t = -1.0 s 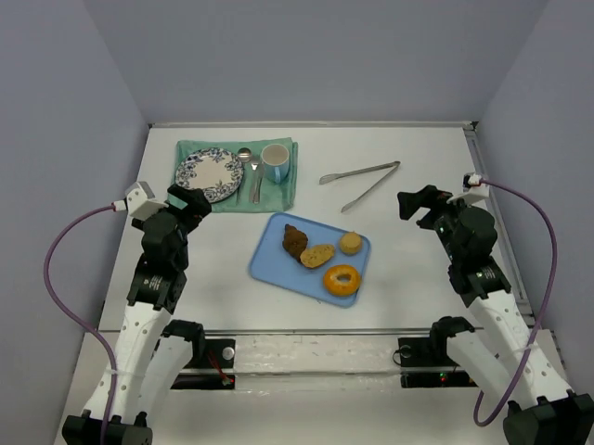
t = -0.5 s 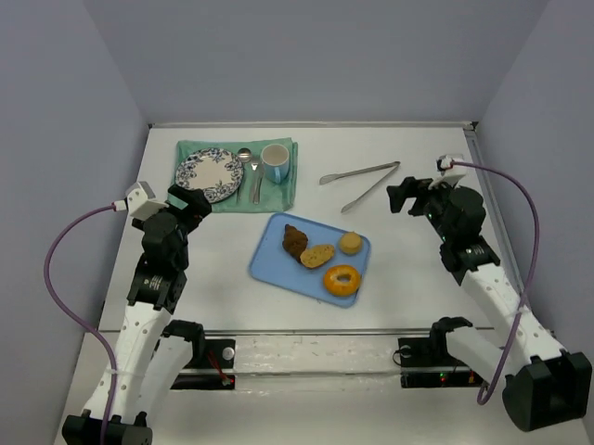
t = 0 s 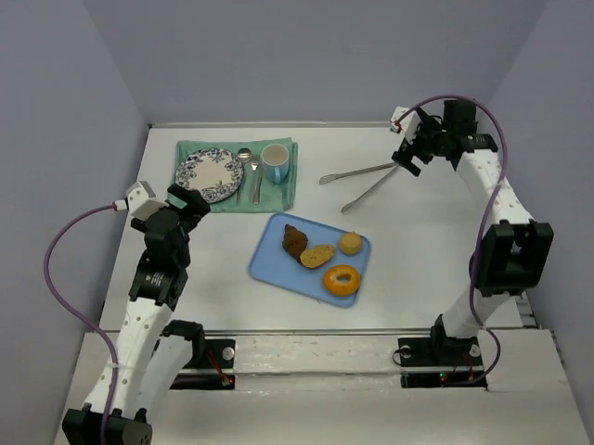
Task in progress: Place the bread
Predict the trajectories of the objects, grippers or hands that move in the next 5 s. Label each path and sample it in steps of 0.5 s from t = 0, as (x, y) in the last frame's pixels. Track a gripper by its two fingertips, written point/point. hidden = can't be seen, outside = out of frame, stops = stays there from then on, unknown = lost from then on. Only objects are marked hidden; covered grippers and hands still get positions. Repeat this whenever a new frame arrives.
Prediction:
metal tongs: (361, 181) (361, 181) (361, 181) (353, 179) (349, 189) (344, 186) (350, 177) (368, 155) (393, 210) (387, 233) (381, 245)
robot's left gripper: (171, 210)/(196, 190) (170, 218)/(196, 197) (171, 216)/(196, 195) (171, 216)/(197, 195) (172, 216)/(198, 196) (171, 215)/(197, 195) (164, 212)/(189, 190) (172, 201)/(198, 181) (180, 199)/(206, 183) stops
robot's right gripper: (398, 163)/(411, 135) (393, 183)/(392, 158) (384, 185)/(383, 162) (372, 183)/(371, 160) (368, 198)/(365, 177) (358, 193)/(357, 181) (365, 198)/(365, 196) (371, 168)/(373, 168) (388, 226)/(393, 227) (387, 242)/(398, 243) (383, 254)/(395, 254)

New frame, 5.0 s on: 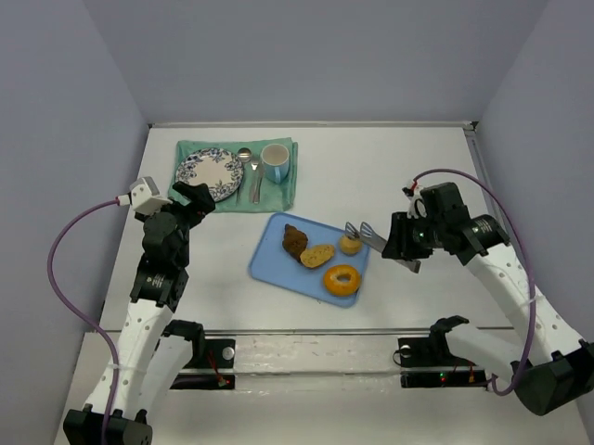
metal tongs: (381, 245) (380, 248) (375, 251) (352, 221) (266, 172) (242, 178) (240, 175) (273, 148) (346, 169) (368, 197) (361, 206)
small round bread roll: (350, 243) (353, 244) (350, 243) (319, 205) (233, 158) (212, 168) (208, 175) stops
robot's left gripper: (177, 200)/(203, 184) (178, 202)/(204, 185) (177, 202)/(203, 185) (177, 203)/(203, 186) (178, 216)/(201, 196) (177, 221)/(199, 199) (178, 221)/(199, 200) (176, 219)/(197, 198) (181, 218)/(203, 199) stops
robot's right gripper: (383, 254)/(395, 254) (381, 258)/(396, 257) (379, 260)/(387, 258) (362, 233)/(371, 230) (273, 180)/(280, 175) (248, 187)/(254, 183) (244, 188)/(255, 179) (275, 156)/(284, 150) (378, 182)/(387, 179) (370, 208)/(387, 199) (394, 182)/(424, 179)

